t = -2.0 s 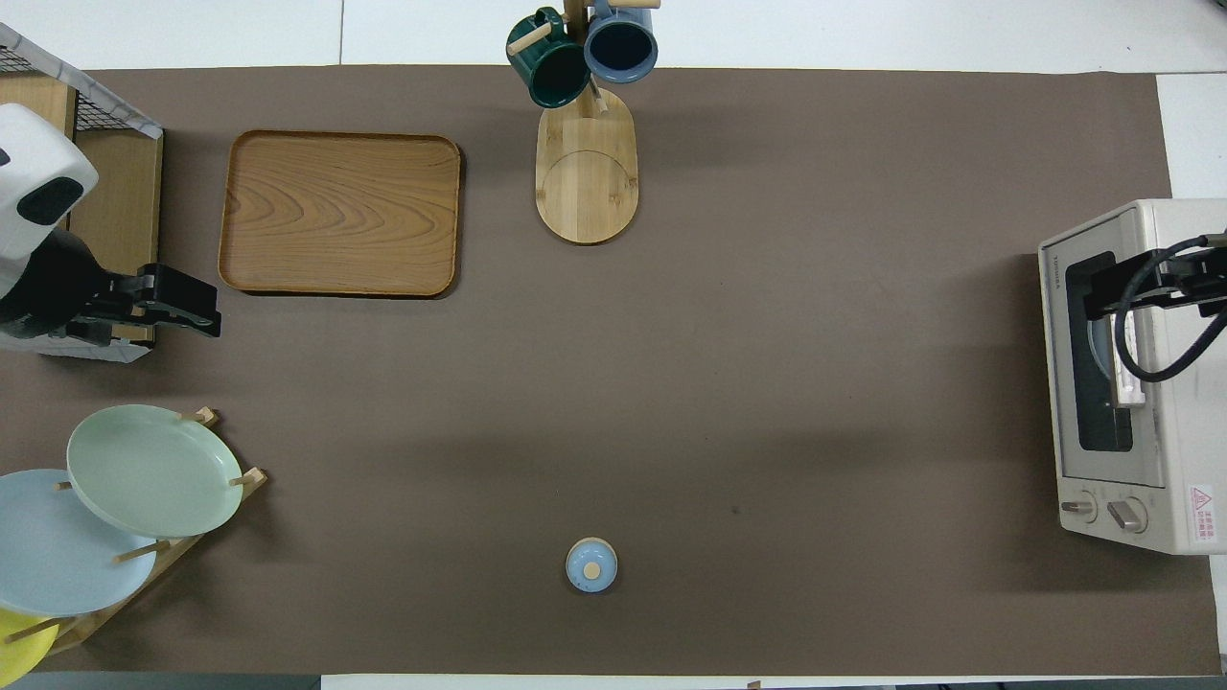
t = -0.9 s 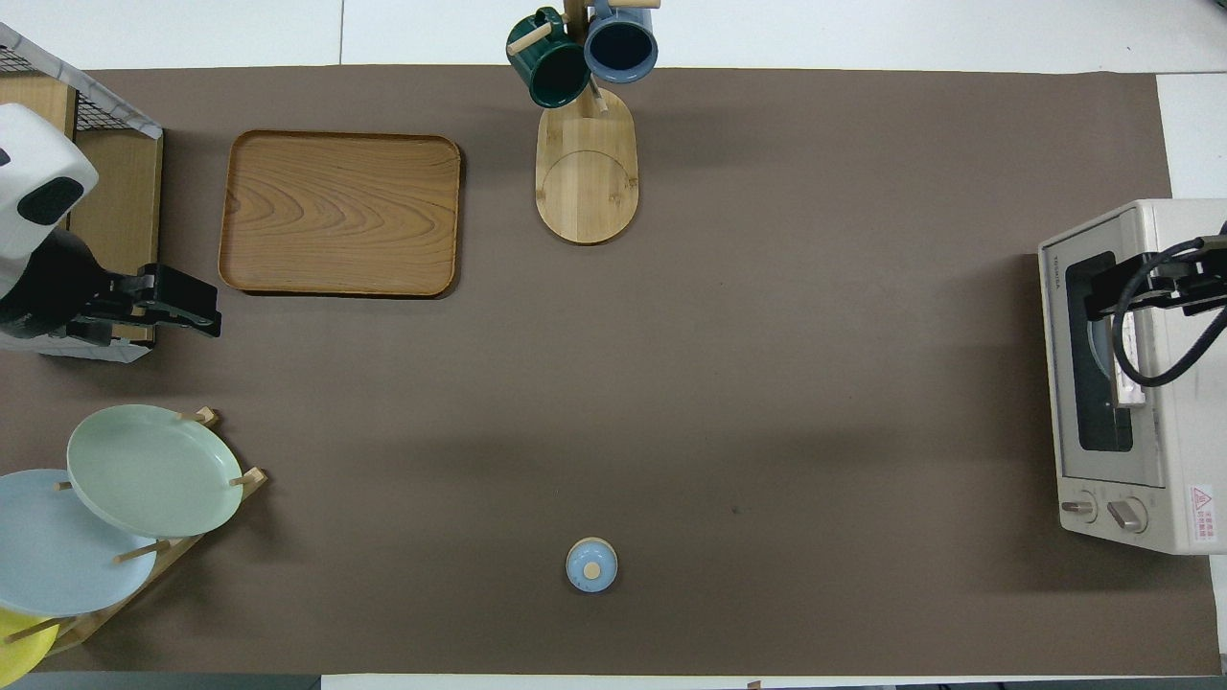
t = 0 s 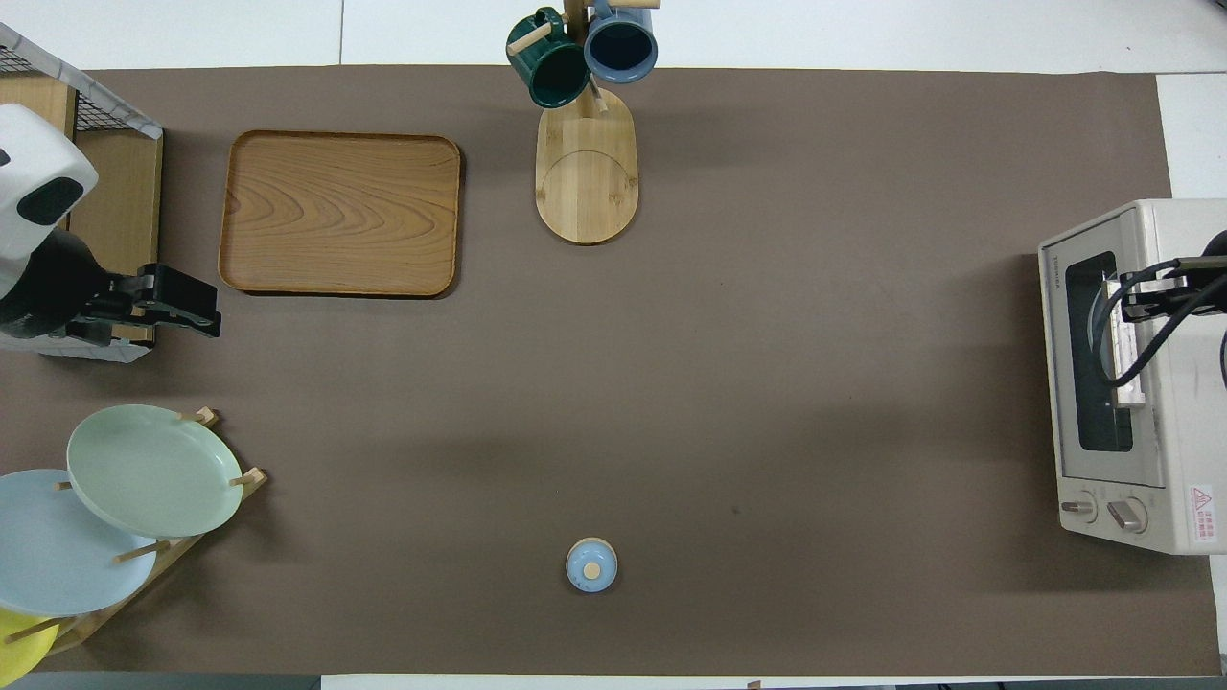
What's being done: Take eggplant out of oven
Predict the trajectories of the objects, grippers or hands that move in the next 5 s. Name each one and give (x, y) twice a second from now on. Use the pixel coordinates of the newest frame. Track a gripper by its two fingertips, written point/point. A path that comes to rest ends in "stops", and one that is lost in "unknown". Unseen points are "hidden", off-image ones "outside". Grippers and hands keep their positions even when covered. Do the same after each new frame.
toaster oven door: (1100, 351) (1100, 351) (1100, 351) (1100, 351) (1083, 351) (1038, 352) (1005, 358) (996, 360) stops
robot's right gripper: (1133, 310)/(1132, 310) (1131, 329)/(1131, 329) (1127, 349)/(1126, 349) (1135, 355)/(1134, 355) (1079, 356)/(1078, 356) (972, 345)/(971, 345) (933, 346)/(932, 346) (920, 348)/(919, 348) (914, 350)/(914, 350) (889, 338)/(880, 338) (1009, 321)/(962, 325)

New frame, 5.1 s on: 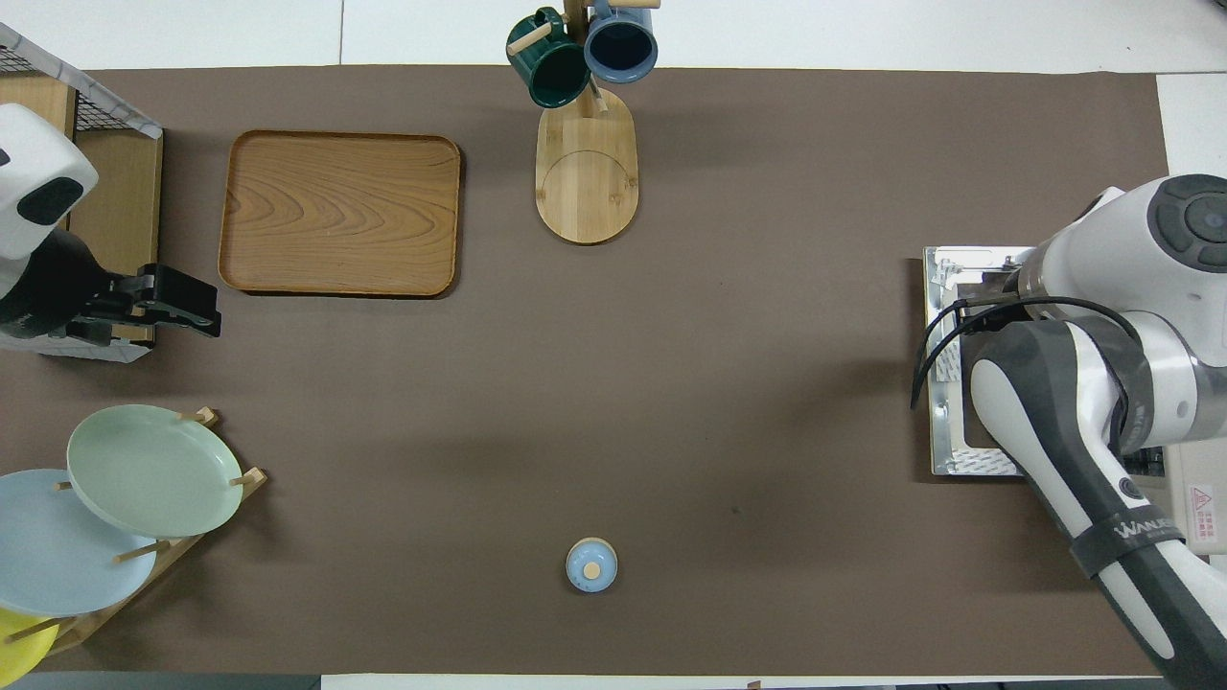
light blue plate: hidden hidden (1083, 328) (1025, 322) (854, 339) (701, 367) (630, 383) (612, 387) stops
dark purple eggplant: hidden hidden hidden hidden hidden (711, 368) (640, 386) (621, 391) stops
robot's left gripper: (209, 322)/(105, 331) (209, 322)/(105, 331) (209, 322)/(105, 331) (209, 322)/(105, 331) (209, 322)/(105, 331) (209, 322)/(105, 331) (209, 322)/(105, 331) (209, 322)/(105, 331) (209, 322)/(105, 331) (269, 313)/(169, 315) (489, 334)/(402, 325)
robot's right gripper: (1016, 322)/(969, 327) (1019, 332)/(982, 337) (1011, 342)/(999, 345) (960, 339)/(958, 340) (797, 366)/(795, 367) (604, 386)/(602, 386) (546, 404)/(544, 404) (578, 375)/(546, 382) (771, 336)/(770, 336) (883, 354)/(882, 354) (916, 358)/(916, 358)

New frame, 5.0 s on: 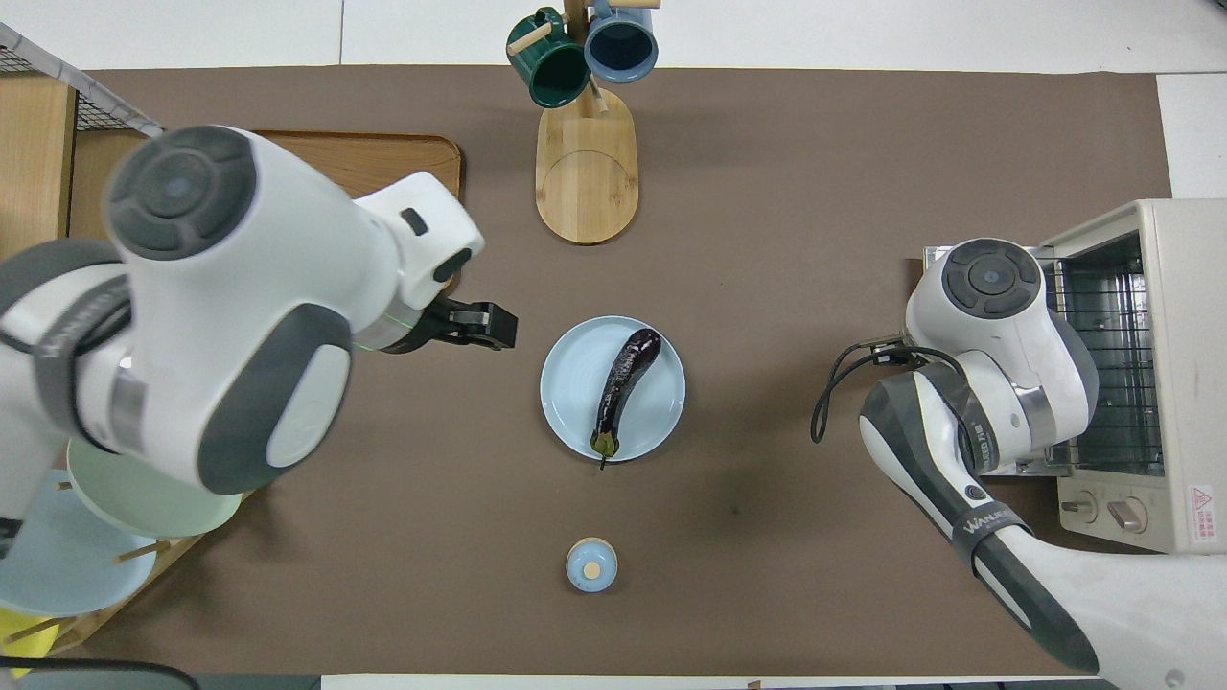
toaster oven door: (993, 360) (993, 360) (1003, 359) (1050, 355) (1100, 351) stops
dark purple eggplant: (621, 391) (621, 391) (621, 391) (621, 391) (620, 390) (618, 384) (566, 346) (423, 270) (326, 240) stops
robot's left gripper: (489, 334)/(402, 325) (627, 366)/(555, 351) (651, 377)/(584, 361) (650, 382)/(584, 366) (636, 379)/(599, 370) (626, 376)/(604, 371) (553, 319)/(528, 317) (416, 247)/(390, 248) (328, 225)/(304, 225) (338, 228)/(315, 229) (340, 227)/(318, 228)
robot's right gripper: (916, 358)/(916, 358) (919, 358)/(919, 359) (993, 329)/(993, 329) (1100, 322)/(1099, 322) (1157, 309)/(1156, 310) (1105, 296)/(1092, 298) (1148, 285)/(1056, 300) (1160, 286)/(1056, 303) (1169, 305)/(1064, 321) (1176, 306)/(1069, 323) (1185, 302)/(1079, 317)

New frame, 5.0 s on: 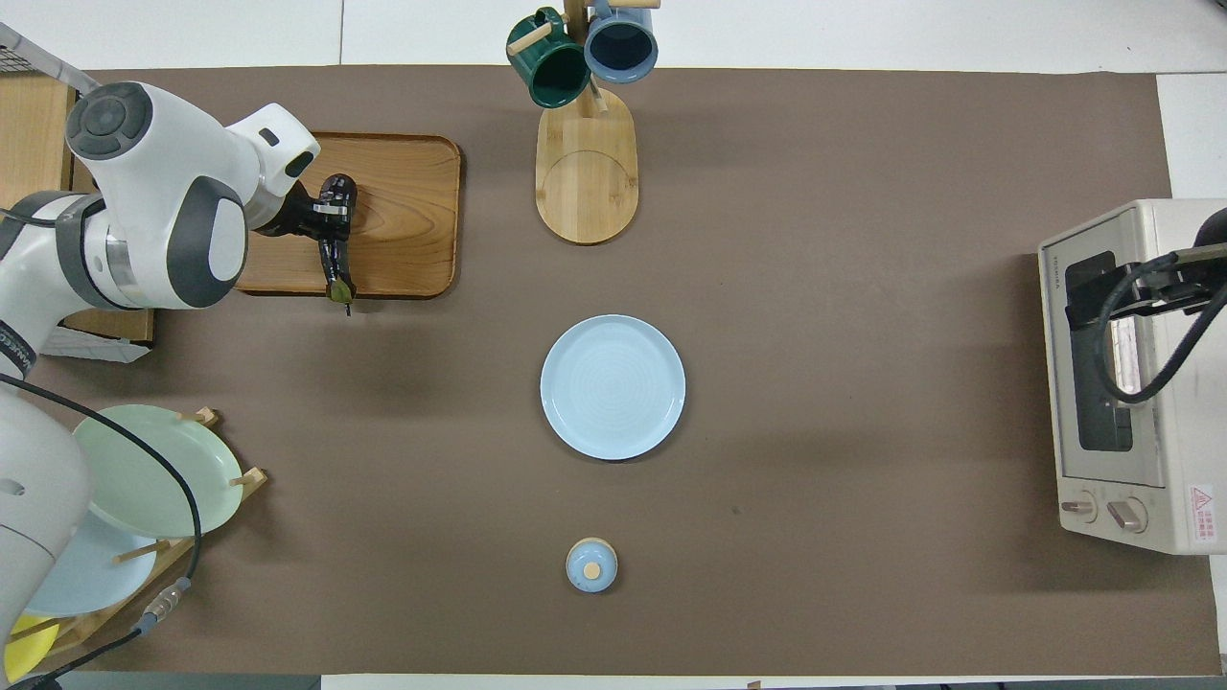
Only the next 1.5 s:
robot's left gripper: (340, 227)/(318, 228) (346, 214)/(288, 215) (290, 197)/(208, 203) (213, 285)/(110, 291)

